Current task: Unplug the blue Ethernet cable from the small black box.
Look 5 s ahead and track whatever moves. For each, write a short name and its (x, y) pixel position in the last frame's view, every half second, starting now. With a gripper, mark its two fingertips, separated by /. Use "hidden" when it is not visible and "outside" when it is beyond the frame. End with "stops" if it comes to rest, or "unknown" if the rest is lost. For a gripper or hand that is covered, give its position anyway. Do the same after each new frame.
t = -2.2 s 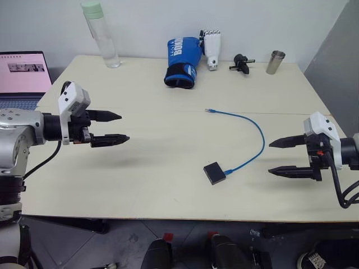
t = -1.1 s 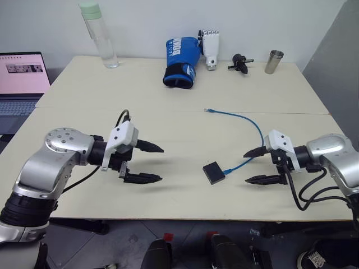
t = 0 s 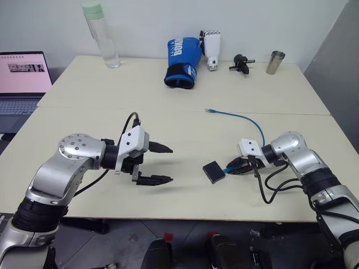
small black box: (214, 172) (215, 141) (211, 102) (200, 99) (197, 97) (195, 101) (194, 105) (195, 107) stops
blue Ethernet cable: (244, 137) (245, 128) (244, 114) (238, 113) (235, 110) (231, 112) (228, 114) (229, 115) (230, 117) (231, 119) (231, 120)
left gripper: (173, 151)/(173, 179) (173, 134)/(176, 157) (179, 103)/(188, 118) (193, 94)/(202, 106) (198, 95)/(203, 103) (197, 99)/(200, 107) (196, 103)/(197, 111) stops
right gripper: (226, 166)/(227, 173) (229, 142)/(230, 147) (227, 104)/(228, 110) (217, 99)/(217, 106) (213, 96)/(214, 103) (224, 94)/(221, 106) (236, 91)/(228, 110) (226, 96)/(220, 112) (216, 103)/(212, 116) (209, 109)/(207, 117) (209, 112)/(207, 117)

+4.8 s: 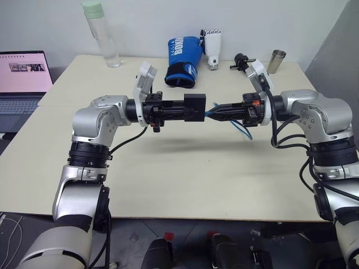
small black box: (195, 108) (196, 110) (199, 114) (188, 107) (190, 107) (190, 106) (191, 108) (192, 109) (189, 109) (182, 108) (183, 109)
blue Ethernet cable: (231, 120) (233, 121) (234, 123) (227, 119) (228, 119) (228, 120) (229, 120) (232, 121) (239, 128) (247, 141) (248, 143)
left gripper: (197, 105)/(198, 113) (198, 108)/(200, 115) (200, 111)/(201, 119) (190, 104)/(191, 112) (192, 104)/(194, 113) (192, 104)/(193, 112) (193, 106)/(195, 113) (194, 106)/(195, 114) (191, 106)/(192, 114) (184, 105)/(186, 113) (185, 105)/(187, 114)
right gripper: (209, 111)/(207, 116) (210, 114)/(208, 119) (212, 117)/(210, 122) (215, 113)/(214, 120) (203, 108)/(202, 114) (201, 110)/(200, 118) (202, 111)/(201, 118) (208, 113)/(205, 118) (217, 124)/(215, 129) (228, 151)/(227, 155) (229, 138)/(221, 152)

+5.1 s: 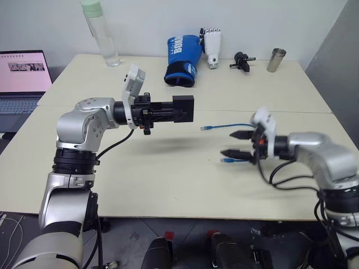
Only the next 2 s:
small black box: (183, 109) (169, 96) (157, 103) (151, 113) (146, 120)
left gripper: (185, 105)/(187, 114) (170, 93)/(173, 100) (153, 98)/(160, 108) (141, 104)/(151, 117) (128, 103)/(144, 117)
right gripper: (229, 135)/(220, 152) (234, 96)/(224, 115) (233, 106)/(223, 123) (238, 110)/(227, 126) (250, 112)/(237, 129)

